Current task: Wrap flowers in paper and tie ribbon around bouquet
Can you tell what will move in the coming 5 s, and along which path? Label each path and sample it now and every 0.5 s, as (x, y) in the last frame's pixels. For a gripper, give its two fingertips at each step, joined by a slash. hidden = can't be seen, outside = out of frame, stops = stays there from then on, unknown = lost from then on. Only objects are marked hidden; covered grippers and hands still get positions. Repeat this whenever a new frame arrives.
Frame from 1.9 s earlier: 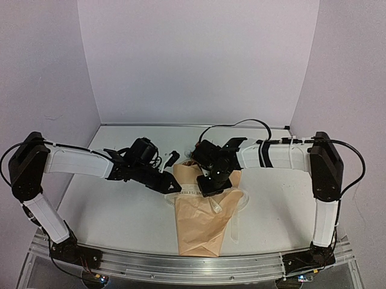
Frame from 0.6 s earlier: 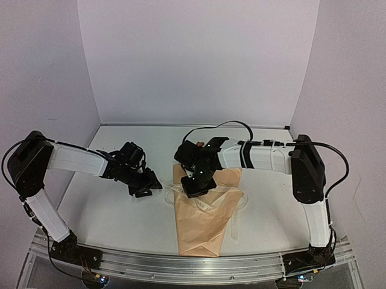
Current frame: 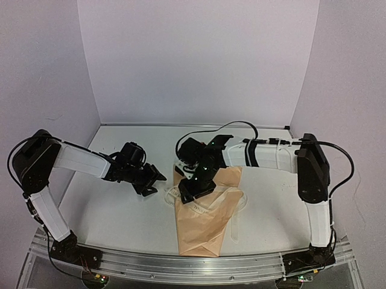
cream printed ribbon: (207, 200) (207, 200) (207, 200) (207, 200) (206, 198) (203, 194) stops
left gripper: (166, 179)/(157, 191) (167, 181)/(159, 192) (166, 182)/(161, 190) (166, 184)/(163, 187) (161, 177)/(160, 179) (154, 168)/(153, 170) (151, 166)/(149, 168) (149, 165)/(148, 167) (148, 163)/(147, 165) (145, 166)/(143, 168) (137, 175)/(136, 176)
right gripper: (182, 202)/(186, 202) (204, 185)/(214, 184) (217, 191)/(227, 189) (232, 196)/(242, 195) (239, 203)/(248, 202) (240, 212)/(247, 212) (237, 220)/(242, 221) (242, 225)/(245, 227) (250, 225)/(254, 228) (248, 219)/(253, 224) (259, 214)/(261, 216)

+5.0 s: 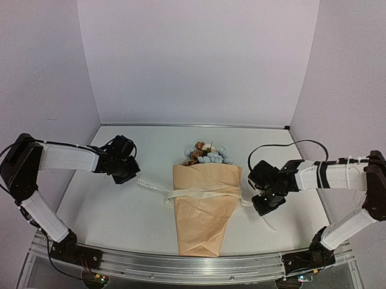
cream printed ribbon: (203, 194) (202, 193) (202, 191) (207, 190) (214, 187) (216, 186) (211, 188) (209, 189) (209, 190) stops
left gripper: (137, 175)/(136, 176) (125, 178)/(124, 180) (120, 179)/(119, 181) (135, 174)/(133, 176) (162, 172)/(161, 174) (168, 168)/(167, 171) (145, 162)/(144, 167) (140, 161)/(138, 167) (163, 166)/(158, 174) (186, 172)/(178, 181) (209, 178)/(197, 188)
right gripper: (259, 214)/(261, 216) (267, 201)/(269, 202) (274, 189)/(276, 190) (277, 180)/(279, 182) (281, 169)/(284, 172) (283, 166)/(286, 169) (283, 172)/(286, 174) (284, 177)/(287, 179) (284, 183)/(287, 185) (285, 188)/(288, 190) (286, 194)/(288, 196)

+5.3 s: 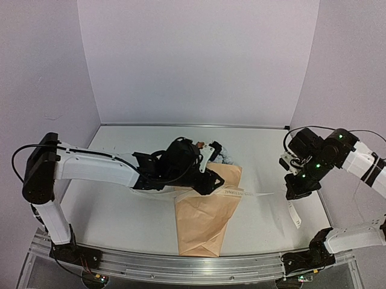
paper-wrapped flower bouquet: (205, 199) (205, 199) (205, 199) (205, 199) (204, 199) (197, 196) stops
cream printed ribbon: (211, 194) (216, 194) (212, 194) (209, 194) (207, 191) (203, 197) (202, 199) (198, 199) stops
left gripper: (224, 181)/(210, 193) (159, 190)/(157, 194) (141, 192)/(138, 195) (127, 191)/(123, 194) (122, 188)/(117, 191) (95, 189)/(91, 192) (81, 190)/(77, 193) (86, 177)/(77, 187) (111, 177)/(100, 186) (145, 184)/(135, 188) (164, 195)/(152, 195)
right gripper: (286, 197)/(288, 199) (284, 199)/(286, 201) (282, 199)/(284, 201) (282, 199)/(284, 201) (284, 198)/(286, 200) (298, 208)/(301, 208) (308, 211)/(311, 212) (300, 205)/(309, 208) (276, 208)/(290, 212) (245, 214)/(262, 220) (228, 217)/(246, 224)

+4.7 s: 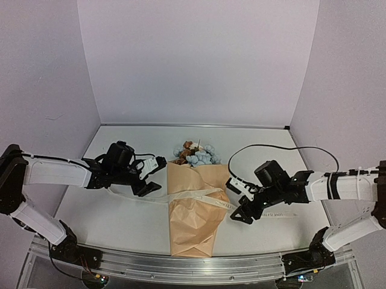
left gripper: (162, 187)/(151, 189) (165, 202)/(153, 201) (167, 205)/(158, 203) (168, 200)/(165, 200) (166, 197)/(164, 197) (162, 187)/(161, 188) (158, 181)/(156, 182) (143, 181)/(142, 183) (114, 189)/(113, 191) (112, 190)/(111, 192) (111, 192)/(109, 194)
right gripper: (230, 217)/(249, 223) (225, 217)/(242, 224) (225, 215)/(242, 222) (226, 216)/(242, 222) (229, 212)/(233, 213) (235, 200)/(237, 202) (241, 190)/(243, 192) (254, 192)/(255, 195) (270, 200)/(271, 203) (273, 204)/(274, 207) (276, 208)/(277, 211)

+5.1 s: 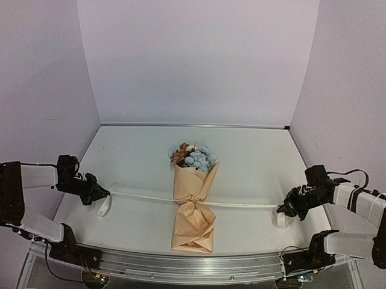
paper-wrapped flower bouquet: (194, 197) (194, 198) (189, 197) (185, 195) (185, 195) (185, 195) (199, 196) (203, 196) stops
cream printed ribbon: (192, 203) (192, 204) (189, 203) (186, 201) (185, 201) (185, 201) (196, 202) (199, 202) stops
left gripper: (110, 193)/(109, 194) (109, 193)/(108, 195) (111, 184)/(109, 187) (116, 167)/(113, 172) (120, 157)/(118, 164) (127, 163)/(124, 170) (145, 179)/(138, 187) (147, 189)/(138, 197) (147, 197)/(134, 204) (147, 199)/(136, 204) (150, 186)/(147, 189)
right gripper: (277, 210)/(277, 212) (279, 211)/(280, 213) (287, 213)/(295, 216) (266, 211)/(279, 216) (229, 211)/(242, 219) (209, 215)/(218, 222) (225, 206)/(228, 209) (230, 200)/(237, 208) (234, 197)/(245, 209) (245, 201)/(255, 214) (257, 207)/(266, 219)

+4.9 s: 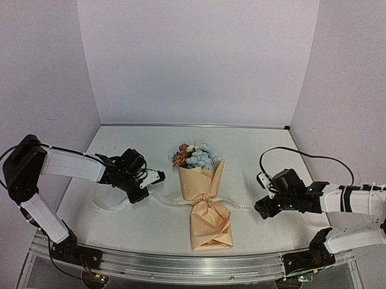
paper-wrapped flower bouquet: (204, 196) (196, 196) (189, 195) stops
cream printed ribbon: (200, 202) (196, 199) (195, 200) (199, 201) (201, 202) (201, 202) (202, 202) (206, 201) stops
left gripper: (148, 193)/(145, 196) (144, 168)/(141, 170) (153, 165)/(151, 166) (177, 171)/(175, 173) (186, 175)/(185, 177) (186, 175)/(185, 177) (192, 177)/(190, 179) (211, 191)/(209, 192) (223, 199)/(219, 199) (225, 201)/(217, 200) (226, 202)/(215, 200)
right gripper: (255, 207)/(264, 219) (262, 209)/(269, 220) (259, 213)/(267, 221) (253, 217)/(263, 223) (245, 217)/(255, 223) (242, 217)/(251, 223) (248, 216)/(252, 220) (239, 189)/(242, 191) (231, 173)/(233, 175) stops

